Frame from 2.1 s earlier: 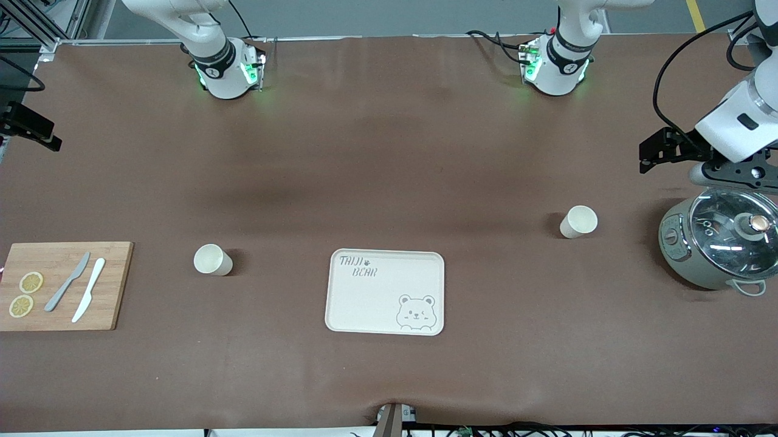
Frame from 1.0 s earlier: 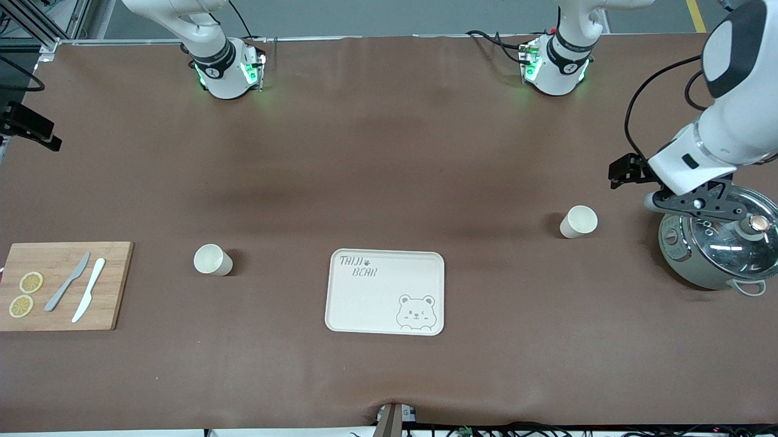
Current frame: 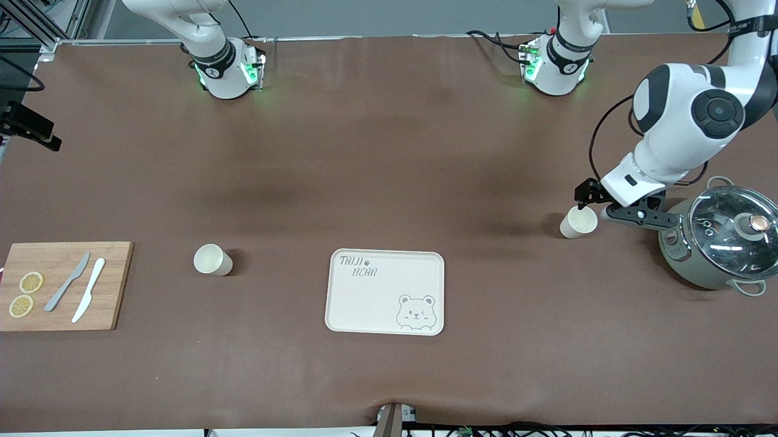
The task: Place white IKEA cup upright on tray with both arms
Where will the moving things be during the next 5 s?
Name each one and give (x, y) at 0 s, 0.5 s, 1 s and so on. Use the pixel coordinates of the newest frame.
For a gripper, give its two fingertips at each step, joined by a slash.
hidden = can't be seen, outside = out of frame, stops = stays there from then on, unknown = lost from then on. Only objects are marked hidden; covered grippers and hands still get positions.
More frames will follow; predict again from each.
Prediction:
white cup: (579, 222) (579, 222) (579, 222) (579, 222) (579, 222) (579, 222) (579, 222) (579, 222) (578, 223) (576, 228) (562, 234)
robot's left gripper: (581, 207)/(620, 214) (570, 212)/(607, 218) (547, 223)/(581, 229) (542, 222)/(575, 227) (542, 218)/(576, 223) (551, 216)/(584, 222) (551, 216)/(584, 221) (550, 218)/(580, 223) (558, 221)/(568, 223) (564, 226)/(566, 227) (553, 233)/(554, 234)

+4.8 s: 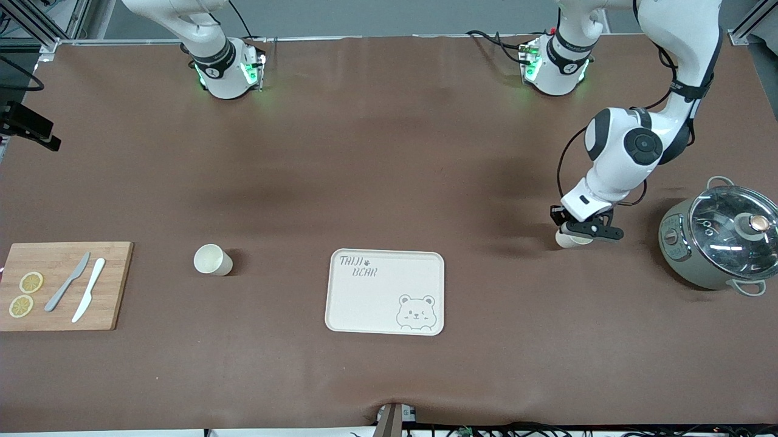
white cup: (574, 232) (549, 236) (502, 247) (472, 261) (464, 265) (455, 269) (446, 272) (437, 270) (428, 269) stops
robot's left gripper: (562, 231)/(564, 231) (536, 235)/(537, 235) (505, 247)/(507, 247) (482, 259)/(484, 259) (469, 272)/(470, 272) (446, 278)/(448, 278) (429, 278)/(430, 278) (415, 276)/(416, 276) (410, 276)/(411, 276) stops

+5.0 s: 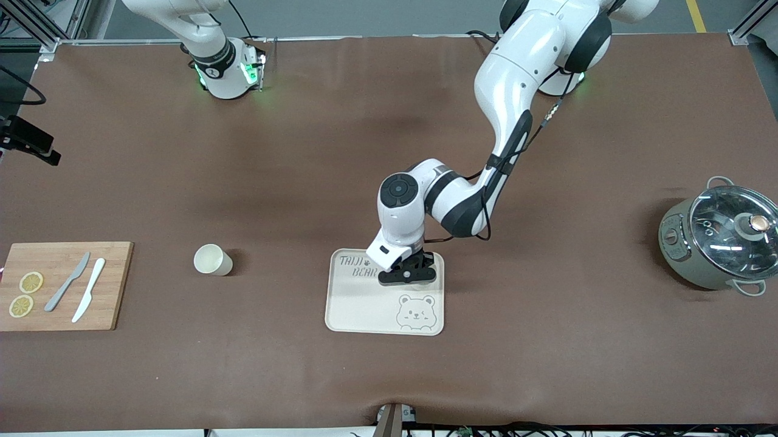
robot's left gripper: (407, 275)/(409, 275) (411, 271)/(412, 271) (412, 270)/(413, 270) (411, 269)/(414, 269) (412, 267)/(420, 267) (414, 266)/(422, 266) (414, 265)/(422, 265) (415, 263)/(423, 263) (414, 261)/(427, 261) (415, 257)/(429, 256) (422, 247)/(437, 247)
robot's right gripper: (1, 159)/(56, 162) (31, 200)/(81, 202) (90, 251)/(133, 251) (127, 259)/(165, 259) (150, 266)/(186, 265) (163, 268)/(198, 267) (165, 265)/(199, 264) (176, 266)/(209, 264) (184, 268)/(206, 266) (197, 266)/(208, 266) (202, 266)/(204, 266)

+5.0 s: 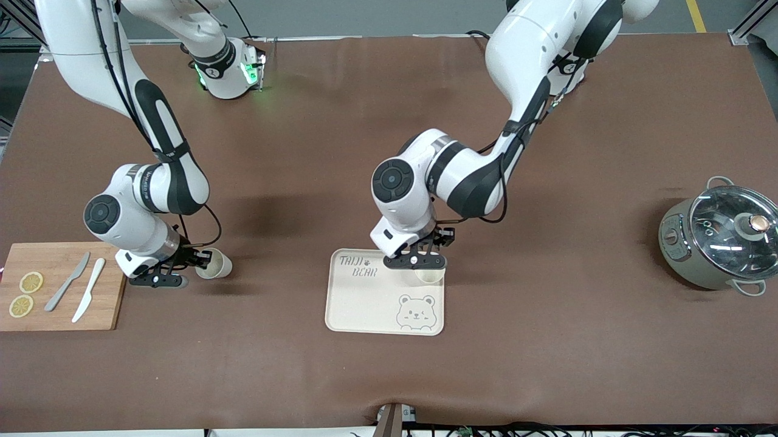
white cup: (213, 263) (212, 262) (207, 249) (215, 236) (261, 241) (304, 249) (335, 265) (348, 276) (349, 282) stops
robot's left gripper: (421, 247)/(436, 247) (452, 248)/(474, 249) (507, 255)/(537, 258) (584, 271)/(616, 275) (632, 278)/(677, 280) (646, 279)/(697, 280) (653, 272)/(703, 272) (656, 229)/(706, 229) (659, 187)/(709, 188) (666, 172)/(718, 173) (674, 157)/(728, 158)
robot's right gripper: (202, 266)/(204, 266) (202, 266)/(204, 266) (193, 248)/(194, 248) (203, 234)/(204, 234) (257, 230)/(258, 230) (294, 246)/(295, 247) (330, 262)/(331, 263) (343, 273)/(344, 274) (342, 280)/(343, 281) stops

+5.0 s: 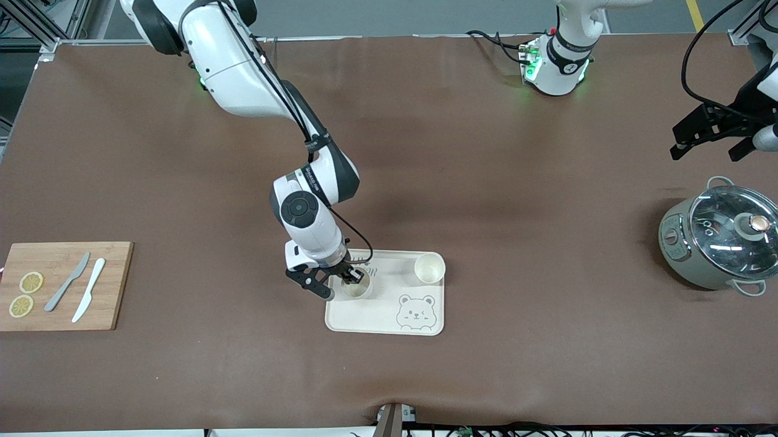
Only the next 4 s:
robot's left gripper: (674, 157)/(728, 158) (668, 149)/(721, 150) (668, 141)/(722, 144) (662, 143)/(716, 148) (662, 145)/(716, 150) (661, 150)/(714, 155) (661, 153)/(714, 158) stops
robot's right gripper: (348, 280)/(349, 281) (343, 279)/(354, 285) (334, 274)/(361, 289) (332, 267)/(361, 282) (299, 220)/(335, 236) (163, 170)/(207, 177) (48, 153)/(98, 158) (58, 181)/(106, 186) (67, 180)/(112, 185)

